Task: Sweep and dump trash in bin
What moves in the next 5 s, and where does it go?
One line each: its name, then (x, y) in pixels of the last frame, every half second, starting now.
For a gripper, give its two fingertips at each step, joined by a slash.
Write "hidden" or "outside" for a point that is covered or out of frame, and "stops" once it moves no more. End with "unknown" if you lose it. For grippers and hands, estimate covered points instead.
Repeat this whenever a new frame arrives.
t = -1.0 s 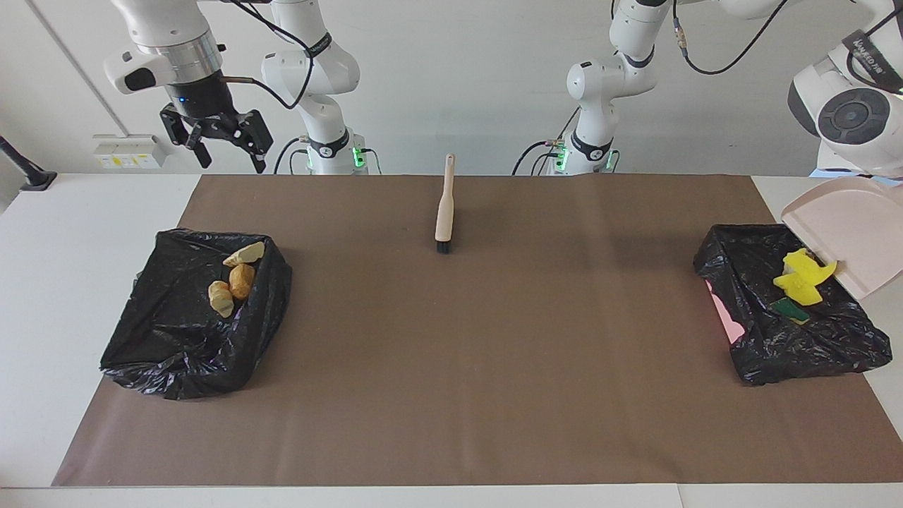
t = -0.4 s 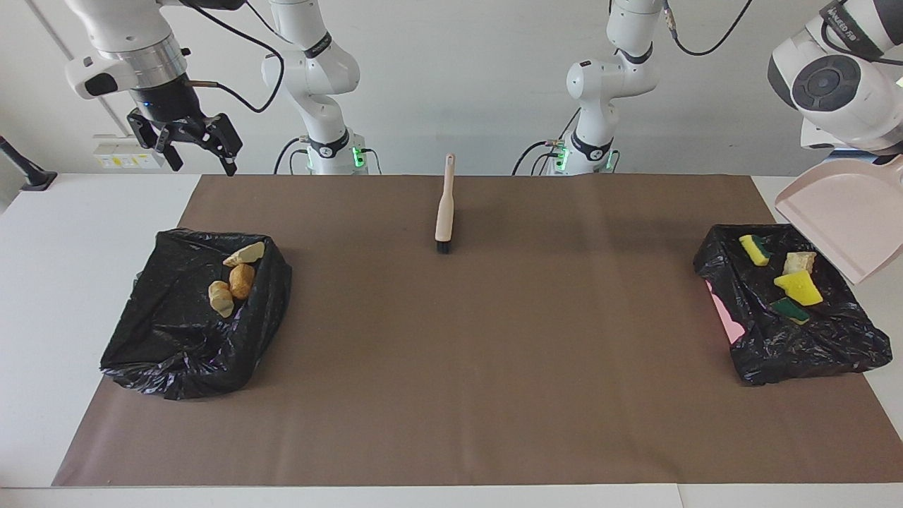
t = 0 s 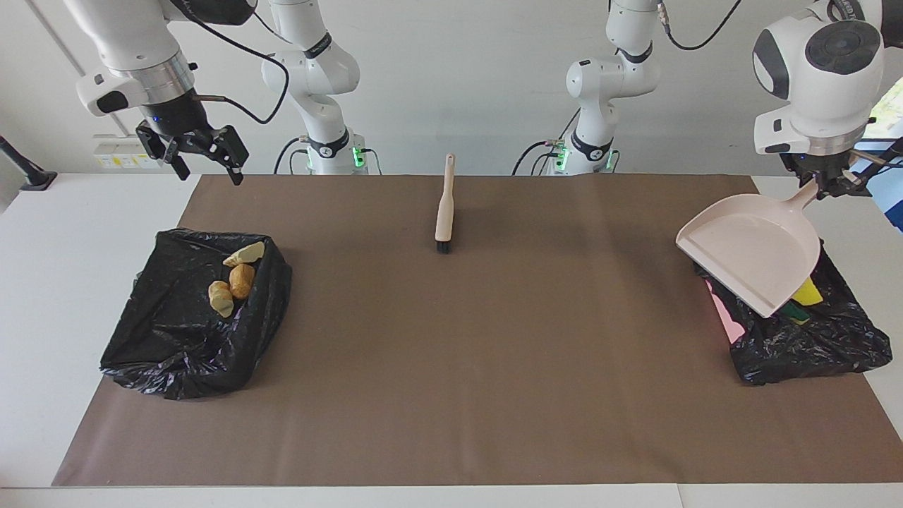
pink dustpan: (753, 247) (630, 285) (538, 310) (465, 335) (437, 355) stops
right gripper: (804, 189)/(820, 195) (661, 223)/(677, 228) (556, 247)/(572, 252) (472, 271)/(487, 274) (441, 295)/(459, 298) (439, 302)/(459, 305) (470, 293)/(507, 297) (542, 263)/(595, 268) (645, 202)/(702, 207) (681, 171)/(740, 177) (692, 163)/(752, 171)

